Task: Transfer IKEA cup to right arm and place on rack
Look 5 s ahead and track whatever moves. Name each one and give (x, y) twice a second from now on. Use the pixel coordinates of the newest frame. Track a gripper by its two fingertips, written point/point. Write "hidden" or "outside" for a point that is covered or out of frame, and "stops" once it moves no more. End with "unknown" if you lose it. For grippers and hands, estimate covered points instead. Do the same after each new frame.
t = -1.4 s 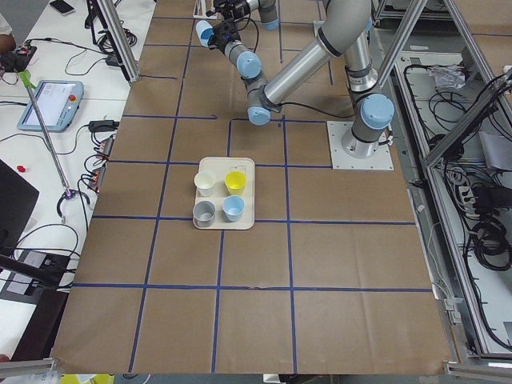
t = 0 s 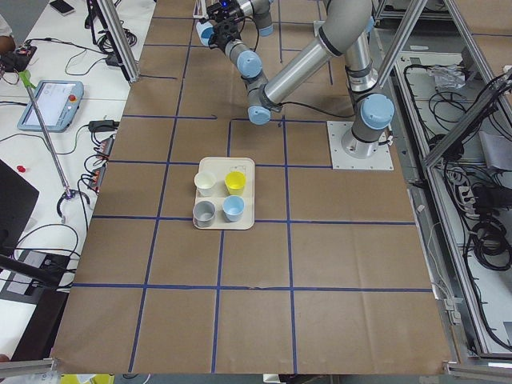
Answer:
light blue cup: (205, 32) (205, 31) (205, 31) (205, 30) (205, 30) (204, 27) (203, 20) (202, 14) hidden hidden hidden
robot's left gripper: (215, 30)/(215, 29) (215, 29)/(215, 29) (215, 29)/(216, 28) (215, 29)/(216, 28) (212, 30)/(218, 26) (205, 34)/(222, 23) (205, 45)/(222, 31) (204, 57)/(220, 41) (193, 73)/(204, 53) (186, 82)/(191, 61) (191, 82)/(193, 63)
robot's right gripper: (201, 23)/(207, 40) (201, 23)/(207, 40) (200, 21)/(206, 38) (200, 22)/(205, 36) (200, 22)/(205, 36) (201, 22)/(205, 35) (199, 17)/(203, 30) (197, 8)/(198, 17) outside/(197, 1) outside outside

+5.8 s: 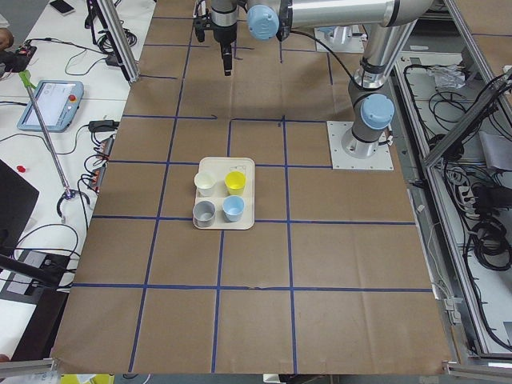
robot's left gripper: (228, 76)/(225, 59) (235, 74)/(233, 58) (237, 73)/(235, 57) stops

